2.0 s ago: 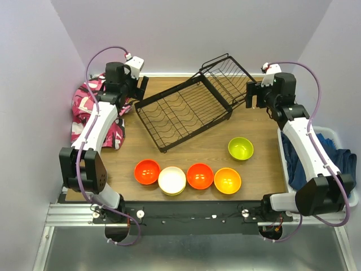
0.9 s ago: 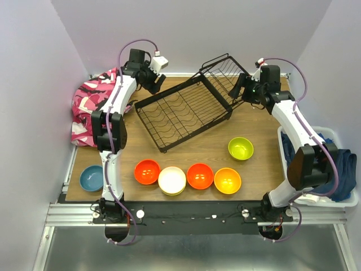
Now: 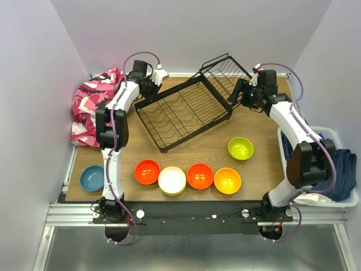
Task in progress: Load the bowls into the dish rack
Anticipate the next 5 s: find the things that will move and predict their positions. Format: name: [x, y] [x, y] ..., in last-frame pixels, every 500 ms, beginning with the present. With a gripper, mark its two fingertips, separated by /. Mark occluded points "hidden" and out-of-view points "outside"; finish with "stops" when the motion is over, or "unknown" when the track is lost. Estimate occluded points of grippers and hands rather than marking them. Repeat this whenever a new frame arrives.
black wire dish rack: [194, 104] [196, 109] [197, 113] [198, 114] [199, 113] [202, 112] [206, 113] [209, 112] [211, 111] stops
red-orange bowl: [200, 176] [200, 176] [201, 177] [204, 181] stops
lime green bowl: [241, 148] [241, 148] [241, 148] [241, 148] [241, 148] [241, 148] [244, 149] [251, 149] [255, 149] stops
robot's left gripper: [154, 98]/[155, 99] [155, 110]/[155, 110] [156, 119]/[156, 119] [157, 123]/[157, 123] [159, 124]/[159, 124] [166, 129]/[166, 129] [173, 134]/[173, 134] [180, 138]/[180, 138] [183, 139]/[183, 139] [183, 137]/[184, 138] [179, 136]/[183, 139]
robot's right gripper: [228, 100]/[242, 103] [229, 108]/[243, 112] [228, 112]/[240, 115] [222, 121]/[230, 123] [229, 117]/[229, 117] [232, 113]/[232, 113] [235, 112]/[235, 112] [236, 108]/[236, 108] [236, 106]/[236, 106] [235, 102]/[235, 102] [231, 101]/[234, 100]

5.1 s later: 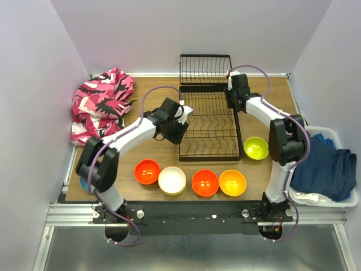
blue bowl: [92, 178] [92, 178] [92, 178] [92, 178] [94, 176] [95, 173] hidden hidden [243, 106] [238, 110] [234, 114]
robot's left gripper: [173, 137]/[180, 142] [128, 140]/[140, 148] [95, 173]/[107, 180] [99, 177]/[106, 181] [105, 175]/[108, 177] [107, 170]/[107, 170] [143, 107]/[143, 107] [208, 103]/[208, 103] [239, 104]/[239, 104] [237, 113]/[237, 113] [232, 115]/[232, 115]
robot's right gripper: [229, 104]/[235, 102] [231, 105]/[243, 102] [227, 104]/[239, 102] [225, 104]/[236, 102] [226, 100]/[237, 98] [225, 95]/[235, 92] [246, 91]/[263, 92] [273, 100]/[292, 103] [275, 103]/[293, 106] [272, 107]/[290, 109] [270, 108]/[288, 110]

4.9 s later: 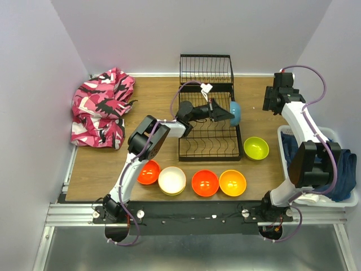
blue bowl: [235, 113] [231, 117] [229, 117] stops
red-orange bowl: [147, 172] [147, 172] [147, 172] [147, 172] [147, 172] [147, 172] [147, 172] [140, 168] [140, 143] [186, 110] [204, 105]
robot's left gripper: [233, 114]/[233, 114] [231, 118]/[231, 118] [229, 119]/[230, 120] [220, 114]/[223, 116] [200, 121]/[203, 127] [142, 162]/[142, 171] [139, 175]/[137, 182] [140, 182]/[140, 182] [140, 157]/[140, 157] [189, 118]/[189, 118] [205, 108]/[205, 108]
robot's right gripper: [271, 108]/[288, 110] [270, 108]/[287, 110] [269, 109]/[286, 111] [267, 109]/[284, 111] [269, 110]/[287, 112] [267, 108]/[285, 111] stops

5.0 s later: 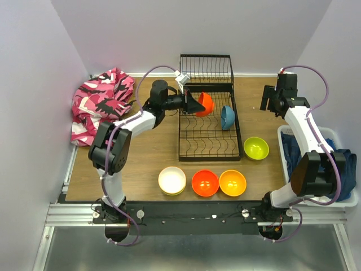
red-orange bowl: [205, 104] [212, 112] [218, 113] [223, 117] [224, 117] [224, 117] [223, 116] [221, 116] [216, 118] [210, 119] [204, 120]
robot's left gripper: [205, 108]/[205, 108] [211, 113]/[211, 113] [216, 112]/[216, 112] [221, 117]/[221, 117] [221, 116]/[221, 116] [221, 115]/[221, 115] [219, 113]/[219, 113] [218, 113]/[218, 113] [217, 117]/[218, 116] [205, 121]/[208, 120] [198, 122]/[202, 123]
robot's right gripper: [265, 106]/[283, 109] [267, 107]/[285, 109] [267, 107]/[284, 109] [267, 108]/[284, 109] [266, 109]/[283, 110] [264, 110]/[281, 111] [257, 110]/[274, 109] [255, 110]/[272, 109] [255, 109]/[273, 108] [256, 109]/[274, 108] [257, 112]/[275, 111]

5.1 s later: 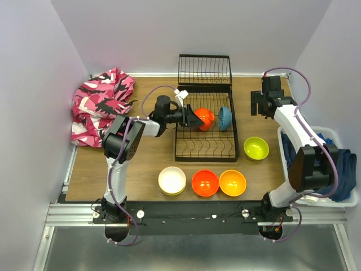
red-orange bowl: [204, 120] [212, 118] stops
red-orange bowl: [205, 183] [205, 183] [205, 183] [205, 183] [205, 183] [205, 183] [205, 182] [206, 169] [200, 133] [196, 105] [202, 104]
robot's left gripper: [201, 122]/[204, 123] [208, 124]/[212, 125] [195, 123]/[199, 126] [192, 140]/[191, 151] [202, 179]/[199, 186] [201, 190]/[199, 194] [202, 195]/[201, 197] [198, 191]/[198, 191] [205, 144]/[205, 144] [198, 103]/[198, 103] [200, 100]/[200, 100]
robot's right gripper: [257, 112]/[275, 111] [258, 115]/[276, 115] [257, 116]/[275, 116] [259, 111]/[278, 111] [265, 90]/[285, 91] [269, 86]/[290, 87] [268, 89]/[289, 91] [267, 90]/[287, 92] [260, 92]/[279, 94] [258, 95]/[276, 97] [258, 94]/[276, 95]

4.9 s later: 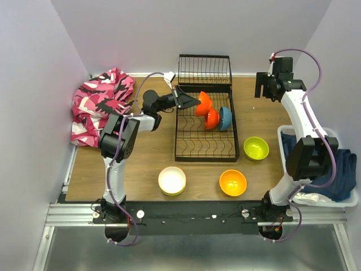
red-orange bowl: [203, 104] [200, 106] [202, 113] [206, 116] [204, 118] stops
robot's left gripper: [200, 100]/[200, 100] [196, 101]/[196, 101] [199, 107]/[199, 107] [203, 110]/[203, 110] [201, 114]/[201, 112] [186, 110]/[187, 108] [189, 106]/[192, 112] [218, 166]/[214, 176] [227, 185]/[223, 191] [227, 189]/[225, 194] [226, 193]/[226, 193]
robot's right gripper: [258, 94]/[276, 94] [258, 97]/[276, 97] [258, 99]/[275, 99] [256, 106]/[274, 105] [255, 107]/[272, 107] [254, 107]/[272, 107] [259, 99]/[278, 99] [266, 89]/[289, 90] [272, 90]/[295, 92] stops

